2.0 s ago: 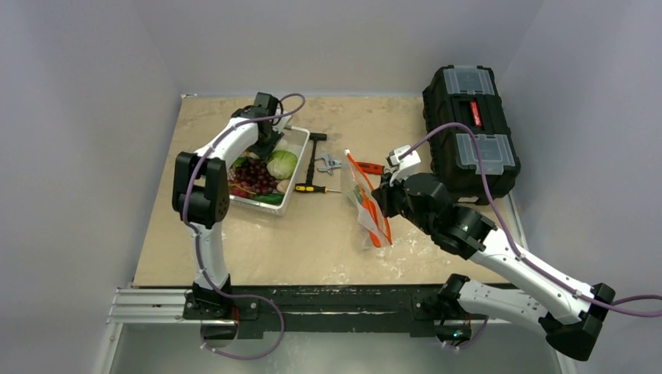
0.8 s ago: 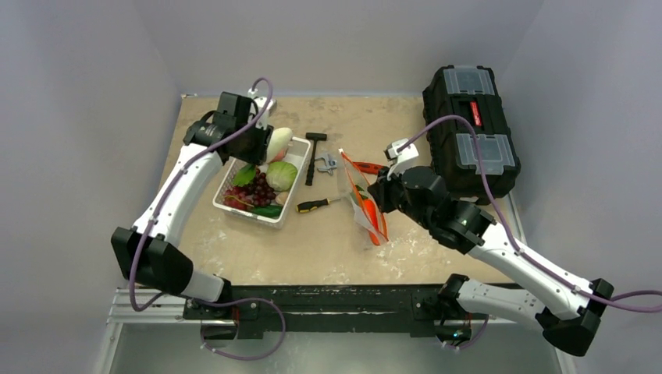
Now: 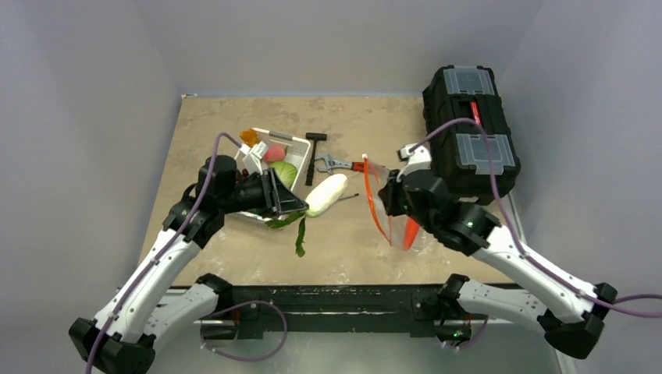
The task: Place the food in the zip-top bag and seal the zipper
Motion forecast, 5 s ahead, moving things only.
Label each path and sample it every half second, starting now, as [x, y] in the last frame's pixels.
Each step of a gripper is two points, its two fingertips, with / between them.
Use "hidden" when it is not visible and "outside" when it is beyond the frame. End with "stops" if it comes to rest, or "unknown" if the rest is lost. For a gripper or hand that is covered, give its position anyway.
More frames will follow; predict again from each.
clear zip-top bag with orange zipper: [391, 206] [370, 207] [372, 207] [372, 207] [372, 209] [373, 204] [371, 200] [368, 200] [366, 202] [364, 208] [362, 209]
white radish with green leaves: [318, 201] [319, 255] [325, 258] [331, 263] [322, 269] [315, 251] [332, 228] [350, 211] [345, 209] [346, 207] [356, 216]
orange carrot: [411, 228] [385, 230] [385, 230] [385, 229] [385, 231] [385, 227] [380, 223] [377, 221] [378, 222] [375, 230] [376, 231]
robot's left gripper: [303, 206]/[307, 205] [306, 214]/[307, 213] [310, 227]/[326, 231] [334, 240]/[349, 252] [326, 249]/[339, 258] [312, 241]/[327, 249] [339, 205]/[351, 203] [355, 197]/[366, 188] [341, 196]/[354, 187] [349, 187]/[363, 183] [336, 189]/[361, 184]
robot's right gripper: [380, 192]/[382, 192] [357, 196]/[358, 196] [363, 197]/[364, 196] [366, 199]/[367, 199] [369, 200]/[371, 200] [370, 195]/[372, 195] [362, 191]/[364, 190] [364, 190]/[366, 190] [363, 189]/[365, 189] [358, 194]/[360, 194] [359, 195]/[360, 194]

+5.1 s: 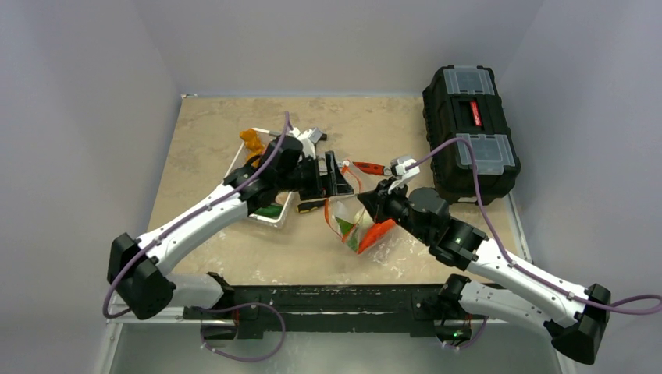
clear zip-top bag with orange zipper: [361, 210] [368, 207] [370, 207] [386, 197] [392, 191] [386, 192] [381, 193] [381, 200] [389, 210] [390, 216] [390, 217]
white radish with green leaves: [359, 219] [360, 219] [364, 217] [384, 205] [391, 197] [378, 202] [365, 207] [368, 212] [384, 214] [382, 220] [381, 220]
orange carrot: [376, 231] [378, 230] [378, 227] [396, 220] [404, 217] [390, 222] [377, 227] [379, 228] [394, 224] stops
robot's left gripper: [330, 194]/[352, 190] [326, 209]/[348, 208] [354, 207]/[355, 207] [362, 200]/[363, 201] [369, 202]/[370, 202] [376, 197]/[376, 197] [372, 199]/[373, 199] [365, 205]/[366, 205] [348, 200]/[367, 203] [272, 195]/[302, 198] [258, 203]/[283, 193]
robot's right gripper: [358, 195]/[360, 194] [359, 198]/[361, 197] [369, 198]/[374, 196] [385, 199]/[387, 199] [390, 193]/[391, 193] [388, 184]/[390, 184] [382, 196]/[384, 195] [388, 194]/[389, 194] [400, 191]/[401, 191] [395, 196]/[396, 195] [393, 197]/[395, 196]

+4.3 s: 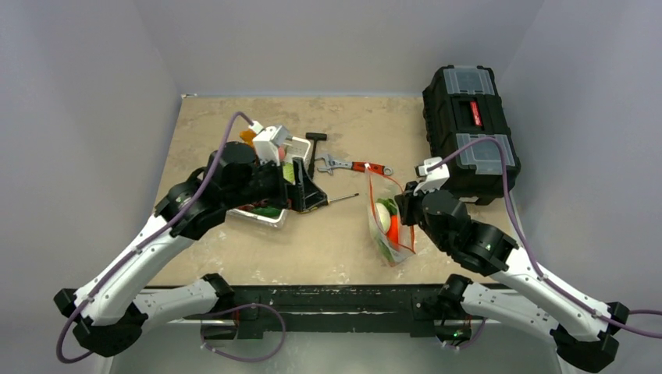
clear zip-top bag with orange zipper: [390, 216] [390, 216] [390, 217] [390, 217] [389, 218] [389, 218] [388, 218] [388, 219] [387, 220] [381, 218] [374, 215]
white radish with green leaves: [383, 220] [381, 220] [380, 220] [379, 220] [379, 221] [379, 222] [378, 222] [377, 222] [377, 224] [371, 223] [366, 221]
green cucumber: [265, 211] [265, 211] [265, 211] [265, 211] [264, 211] [264, 211] [266, 204] [268, 198] [268, 199] [292, 196] [318, 193]
robot's left gripper: [299, 190]/[326, 195] [251, 201]/[281, 198] [265, 203]/[276, 189] [262, 210]/[268, 201] [267, 213]/[271, 205] [270, 221]/[275, 210] [267, 214]/[272, 204] [271, 205]/[277, 194] [273, 207]/[278, 195] [286, 174]/[295, 168] [334, 195]/[339, 199]
robot's right gripper: [396, 196]/[398, 195] [393, 197]/[395, 196] [393, 197]/[395, 196] [393, 197]/[395, 196] [392, 197]/[394, 197] [392, 197]/[394, 197] [392, 197]/[394, 197] [391, 198]/[393, 197] [389, 198]/[391, 198] [383, 199]/[385, 198] [374, 193]/[375, 193]

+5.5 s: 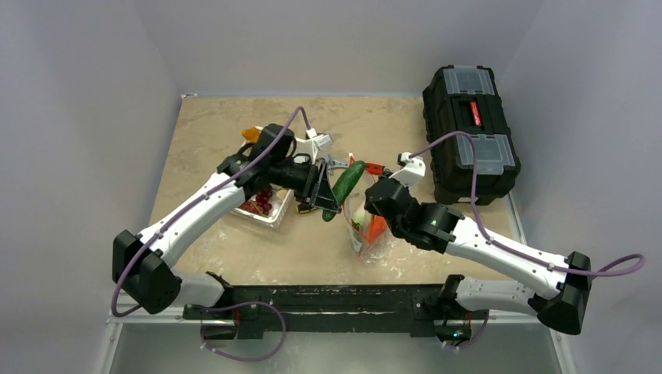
clear zip-top bag with orange zipper: [368, 213] [355, 207] [344, 201] [342, 201] [351, 203] [353, 205] [364, 209] [372, 221] [380, 212] [378, 219] [374, 221]
white radish with green leaves: [361, 219] [350, 214] [342, 205] [345, 200] [351, 205] [350, 211] [358, 220] [362, 236] [371, 220] [374, 228] [370, 224]
green cucumber: [343, 190] [335, 187] [327, 183] [332, 187] [346, 197] [351, 205] [363, 206] [372, 221] [382, 206] [384, 229] [382, 226]
bunch of dark red grapes: [261, 192] [261, 192] [261, 192] [257, 188] [252, 183] stops
orange carrot: [376, 227] [361, 229] [348, 225] [347, 224] [357, 228] [362, 229] [368, 235] [370, 250] [376, 239] [377, 245] [372, 246]
robot's left gripper: [335, 207]/[341, 209] [335, 212]/[341, 212] [322, 201]/[329, 197] [330, 204]/[340, 202] [333, 206]/[350, 201] [328, 210]/[347, 206] [341, 212]/[347, 212] [377, 221]/[378, 221] [372, 214]/[373, 214] [355, 229]/[356, 229] [362, 218]/[363, 218]
robot's right gripper: [367, 190]/[369, 190] [363, 182]/[365, 182] [350, 186]/[351, 186] [350, 189]/[351, 190] [356, 189]/[358, 189] [361, 191]/[363, 192] [364, 194]/[365, 194] [385, 196]/[386, 196] [383, 197]/[385, 197] [383, 215]/[384, 215] [392, 202]/[393, 202]

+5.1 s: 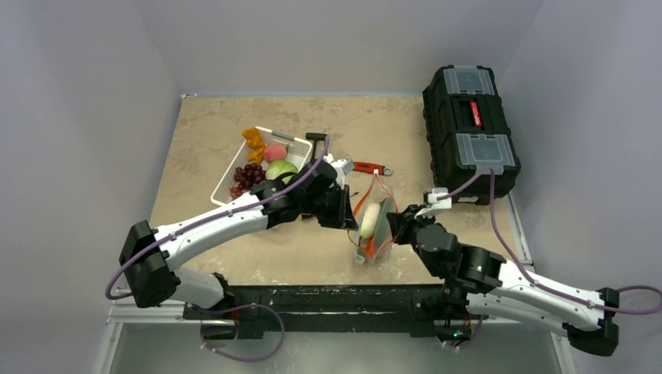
white radish with green leaves: [369, 222] [357, 228] [374, 225] [376, 222] [375, 224] [373, 225] [372, 227] [372, 228] [370, 228] [365, 226] [360, 224]
green cucumber: [382, 223] [376, 219] [385, 223] [387, 214] [385, 215] [383, 216] [382, 218] [381, 218] [379, 219] [374, 217] [369, 215]
bunch of dark red grapes: [251, 182] [251, 182] [252, 183] [254, 186] [254, 186] [254, 186] [254, 186] [253, 184] [250, 170] [279, 178] [308, 190]
orange carrot: [371, 245] [362, 247] [376, 244] [384, 240] [385, 241] [386, 242] [385, 243] [385, 244] [382, 244] [377, 242] [371, 241]
robot's left gripper: [357, 226]/[357, 227] [368, 211]/[369, 211] [357, 217]/[367, 218] [303, 181]/[322, 187] [265, 161]/[285, 160] [242, 169]/[263, 169] [240, 176]/[260, 178] [249, 177]/[251, 178] [241, 165]/[243, 165] [262, 163]/[263, 163] [296, 181]/[297, 181]
robot's right gripper: [387, 213]/[389, 213] [394, 199]/[395, 199] [391, 210]/[393, 210] [392, 203]/[393, 203] [389, 198]/[390, 198] [389, 200]/[391, 200] [390, 201]/[391, 201] [389, 201]/[390, 201] [385, 203]/[387, 203] [380, 203]/[382, 202] [370, 202]/[372, 201]

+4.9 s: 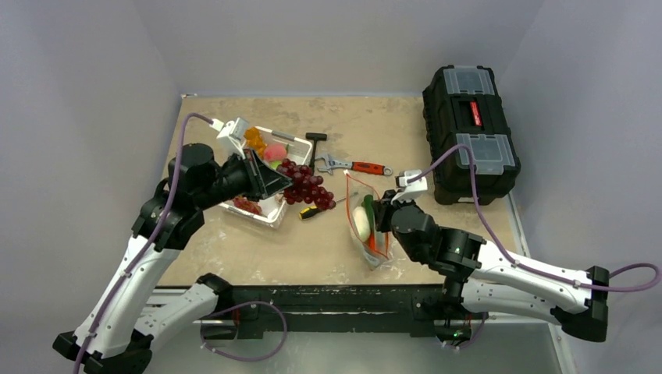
clear zip-top bag with orange zipper: [369, 221] [364, 223] [359, 226] [357, 227] [358, 226] [357, 228] [354, 230] [353, 229] stops
green cucumber: [369, 215] hidden hidden hidden [355, 214] [355, 215] [357, 217] hidden [364, 214] stops
bunch of dark red grapes: [305, 185] [333, 207] [356, 204] [357, 208] [358, 224] [359, 232] [358, 239] [358, 238] stops
robot's left gripper: [291, 179]/[292, 179] [341, 204]/[343, 204] [351, 191]/[352, 191] [352, 202]/[354, 202] [351, 223]/[352, 223] [343, 237]/[344, 237] [350, 240]/[351, 240] [358, 242]/[360, 242] [342, 231]/[362, 235] [325, 206]/[345, 216] [245, 173]/[275, 171]
robot's right gripper: [372, 201]/[374, 201] [362, 203]/[363, 203] [362, 202]/[363, 202] [361, 202]/[362, 202] [361, 204]/[362, 204] [360, 203]/[361, 203] [357, 203]/[358, 203] [360, 207]/[361, 207] stops

